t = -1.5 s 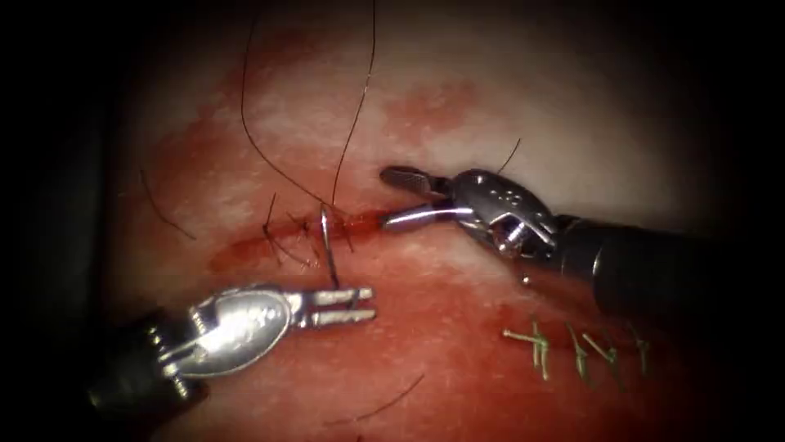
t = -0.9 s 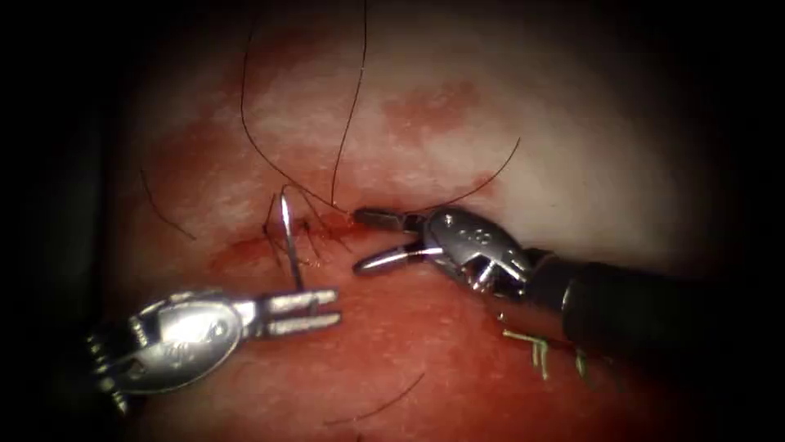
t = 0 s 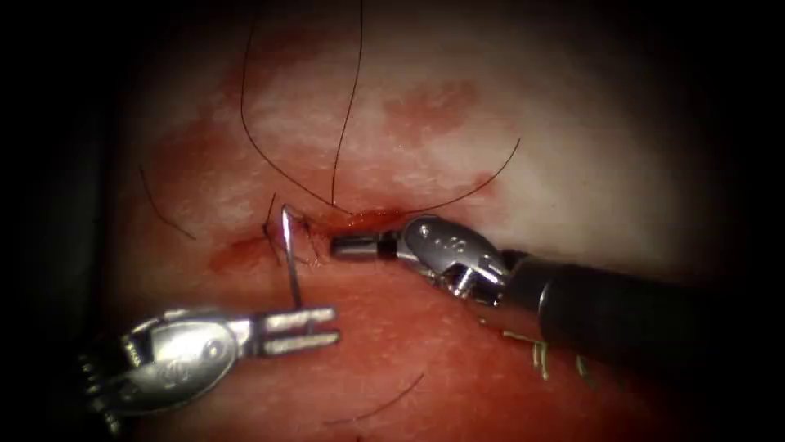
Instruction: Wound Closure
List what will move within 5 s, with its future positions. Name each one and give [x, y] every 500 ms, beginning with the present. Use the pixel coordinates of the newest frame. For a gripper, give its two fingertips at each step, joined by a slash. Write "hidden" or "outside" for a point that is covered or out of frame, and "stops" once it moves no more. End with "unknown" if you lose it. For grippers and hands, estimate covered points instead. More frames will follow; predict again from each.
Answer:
curved suture needle: [291, 258] [243, 268] [195, 278] [161, 271] [156, 248] [168, 218] [170, 207] [154, 215] [142, 212] [144, 210] [151, 203]
black suture thread: [340, 157] [334, 165] [327, 173] [323, 165] [319, 169] [315, 185] [313, 173] [315, 139] [315, 135] [304, 135] [285, 141]
left gripper: [335, 314]/[339, 336] [284, 321]/[288, 342] [232, 328]/[237, 348] [197, 320]/[202, 340] [190, 292]/[196, 311] [201, 253]/[206, 272] [203, 239]/[208, 257] [187, 251]/[192, 268] [174, 246]/[179, 264] [175, 244]/[181, 261] [182, 233]/[188, 250]
right gripper: [331, 242]/[331, 252] [333, 270]/[337, 307] [335, 298]/[342, 363] [350, 262]/[357, 326] [353, 277]/[358, 324] [344, 335]/[346, 361] [328, 373]/[339, 407] [341, 326]/[356, 392] [378, 235]/[377, 300] [362, 221]/[357, 268] [343, 292]/[343, 303]

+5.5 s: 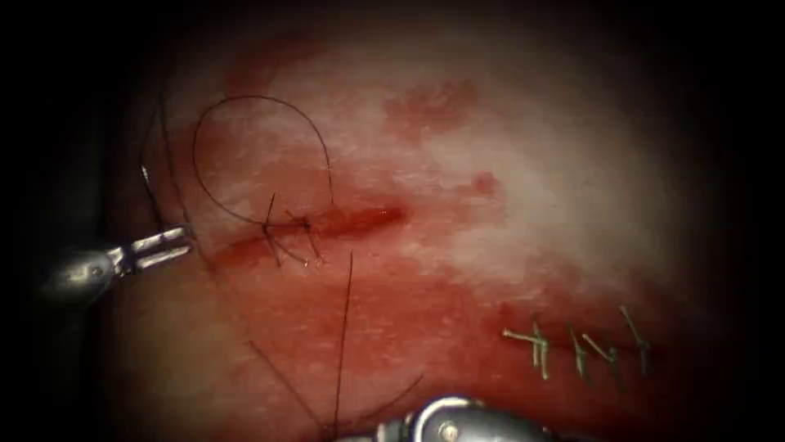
curved suture needle: [152, 199] [147, 201] [146, 201] [146, 201] [145, 201] [143, 202] [141, 203] [136, 200] stops
black suture thread: [264, 225] [307, 153] [314, 162] [321, 170] [329, 178] [315, 218] [300, 258] [292, 239] [285, 224] [283, 228] [277, 242]
left gripper: [184, 231]/[189, 248] [177, 232]/[183, 249] [176, 232]/[182, 249] [175, 231]/[180, 248] [174, 231]/[179, 248] [172, 231]/[178, 248] [171, 231]/[177, 248] [165, 228]/[171, 245] stops
right gripper: [329, 440]/[330, 440] [377, 311]/[379, 387] [364, 324]/[366, 379] [352, 338]/[353, 370] [340, 351]/[340, 362] outside outside outside [379, 273]/[381, 340] [349, 239]/[345, 288] [339, 291]/[339, 303]

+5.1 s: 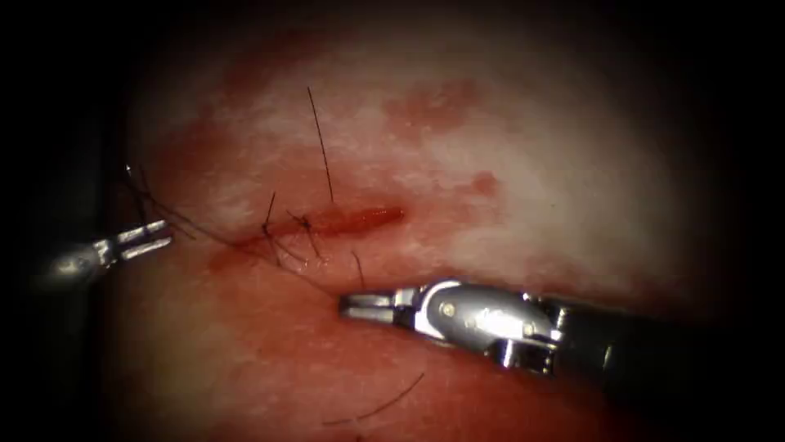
curved suture needle: [137, 196] [135, 199] [137, 200] [135, 202] [134, 203] [143, 175] [166, 123] [191, 132] [198, 154] stops
black suture thread: [276, 248] [258, 273] [258, 280] [256, 283] [255, 285] [260, 280] [264, 262] [264, 248] stops
left gripper: [166, 223]/[171, 241] [162, 226]/[168, 243] [164, 227]/[171, 244] [163, 230]/[169, 247] [163, 230]/[169, 247] [173, 204]/[179, 220] [201, 153]/[208, 172] [177, 127]/[196, 182] [152, 138]/[171, 219] [155, 158]/[160, 246] [158, 179]/[149, 273]
right gripper: [341, 300]/[341, 312] [363, 270]/[365, 341] [406, 147]/[399, 195] [339, 129]/[325, 166] [309, 135]/[302, 152] [307, 136]/[304, 164] [328, 142]/[322, 183] [343, 157]/[338, 198] [347, 167]/[342, 209] [350, 174]/[347, 216] [354, 181]/[351, 224]

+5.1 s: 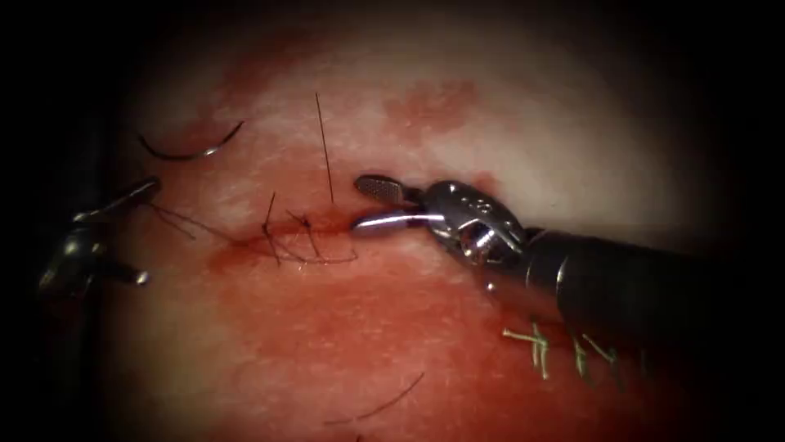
black suture thread: [258, 246] [258, 243] [274, 254] [303, 264] [323, 264] [319, 264] [320, 262] [326, 251] [330, 249] [324, 259] [322, 263]
left gripper: [158, 183]/[147, 279] [143, 145]/[135, 227] [171, 205]/[173, 220] [260, 238]/[261, 252] [342, 257]/[343, 270] [350, 259]/[350, 273] [337, 252]/[342, 288] [274, 235]/[299, 344] [229, 304]/[252, 399] [207, 218]/[229, 314] [190, 196]/[196, 229]
right gripper: [355, 183]/[352, 226] [353, 185]/[350, 228] [360, 194]/[356, 242] [382, 207]/[376, 268] [389, 232]/[385, 301] [367, 271]/[364, 319] [361, 288]/[359, 299] [378, 264]/[377, 276] [383, 264]/[381, 275] [382, 276]/[380, 287] [382, 283]/[380, 294]

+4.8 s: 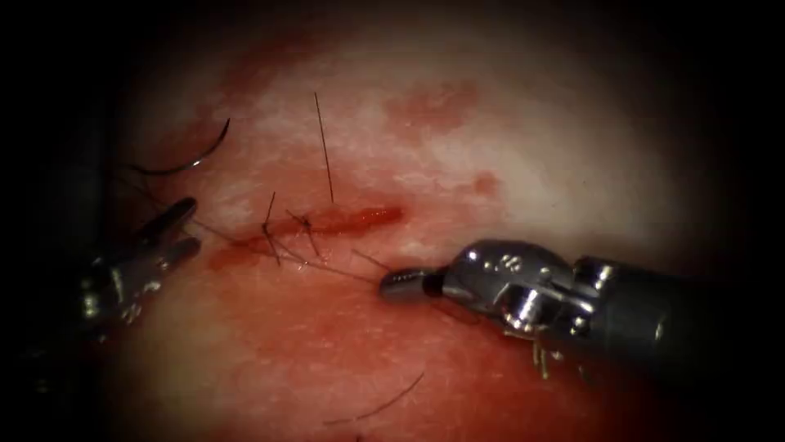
curved suture needle: [191, 162] [191, 162] [167, 143] [149, 129] [155, 130] [155, 134] [156, 134] [156, 133] stops
black suture thread: [321, 263] [324, 264] [331, 252] [338, 243] [343, 237] [348, 217] [342, 215] [337, 231] [335, 227] [331, 207] [328, 186]
left gripper: [193, 201]/[199, 244] [186, 188]/[191, 205] [216, 189]/[220, 204] [241, 191]/[245, 204] [261, 188]/[265, 203] [306, 168]/[310, 181] [328, 187]/[333, 198] [336, 228]/[341, 239] [335, 216]/[341, 228] [329, 172]/[334, 183] [323, 127]/[328, 139]
right gripper: [381, 281]/[379, 292] [383, 286]/[380, 297] [399, 256]/[400, 307] [418, 225]/[421, 295] [404, 204]/[404, 216] [362, 228]/[362, 241] [339, 196]/[338, 244] [330, 154]/[321, 221] [323, 157]/[311, 221] [317, 176]/[307, 243] [311, 196]/[303, 264]

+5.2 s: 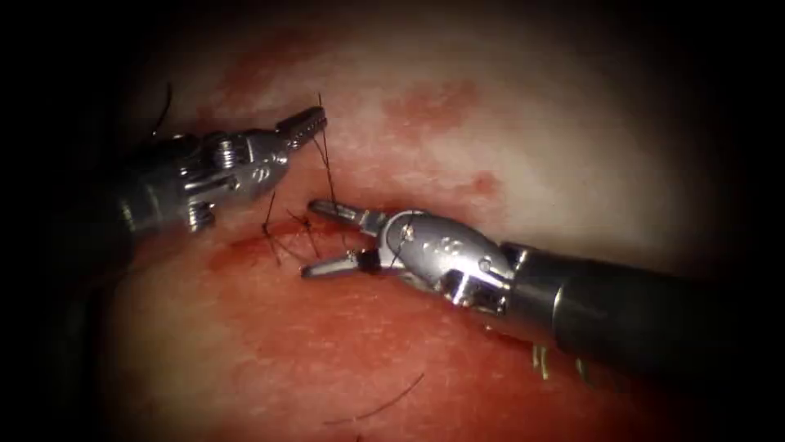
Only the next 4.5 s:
black suture thread: [326, 178] [324, 188] [318, 205] [313, 217] [312, 223] [309, 218] [308, 213] [302, 198] [283, 159] [296, 124]
left gripper: [320, 109]/[325, 122] [322, 122]/[327, 134] [320, 172]/[325, 182] [321, 221]/[326, 232] [339, 226]/[344, 237] [339, 210]/[343, 221] [329, 204]/[334, 215] [305, 183]/[309, 195] [268, 112]/[272, 126] [275, 32]/[279, 44]
right gripper: [309, 204]/[302, 273] [289, 218]/[288, 288] [305, 176]/[302, 246] [324, 153]/[312, 213] [328, 160]/[310, 205] [334, 157]/[310, 190] [327, 153]/[303, 180] [314, 160]/[305, 172] [313, 184]/[309, 192] [327, 227]/[323, 236]

